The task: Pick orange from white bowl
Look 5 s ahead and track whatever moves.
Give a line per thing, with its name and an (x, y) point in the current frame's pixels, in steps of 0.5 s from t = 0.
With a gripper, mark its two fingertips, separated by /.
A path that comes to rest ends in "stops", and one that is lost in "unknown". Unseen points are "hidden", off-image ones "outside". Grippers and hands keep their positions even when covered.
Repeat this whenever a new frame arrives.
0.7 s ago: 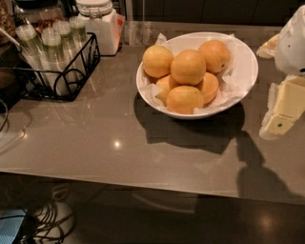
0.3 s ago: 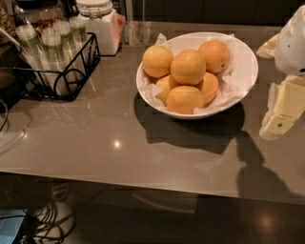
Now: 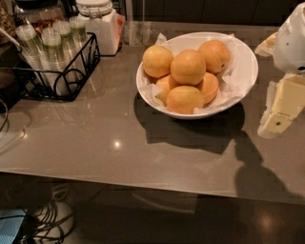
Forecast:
robot gripper: (265, 134)/(257, 52) (213, 110)/(199, 40) (194, 88)/(178, 25) (191, 72)/(178, 12) (192, 71)/(180, 11) (193, 73)/(182, 15) (194, 78)/(183, 23) (196, 82)/(185, 31) (194, 85)/(185, 39) (192, 85)/(185, 46) (189, 81)/(183, 51)

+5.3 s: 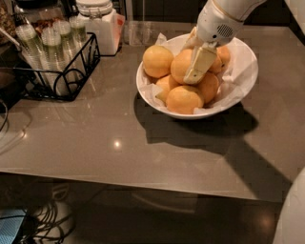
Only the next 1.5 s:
orange: (188, 67) (188, 67) (189, 57) (190, 48)
robot gripper: (189, 81)/(183, 51) (189, 81)/(183, 51) (189, 73)/(183, 42) (190, 64)/(183, 32)

